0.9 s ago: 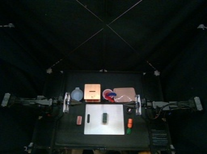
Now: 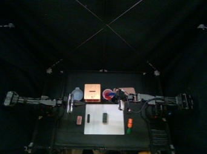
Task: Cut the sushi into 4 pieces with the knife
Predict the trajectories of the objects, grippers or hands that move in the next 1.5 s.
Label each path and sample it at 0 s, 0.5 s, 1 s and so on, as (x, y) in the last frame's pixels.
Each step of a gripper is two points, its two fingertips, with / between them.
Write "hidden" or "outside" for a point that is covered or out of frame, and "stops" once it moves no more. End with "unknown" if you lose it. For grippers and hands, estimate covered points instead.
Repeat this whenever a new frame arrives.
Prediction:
right gripper: (112, 103)/(112, 101) (108, 104)/(109, 99) (108, 103)/(109, 96) (108, 103)/(109, 95)

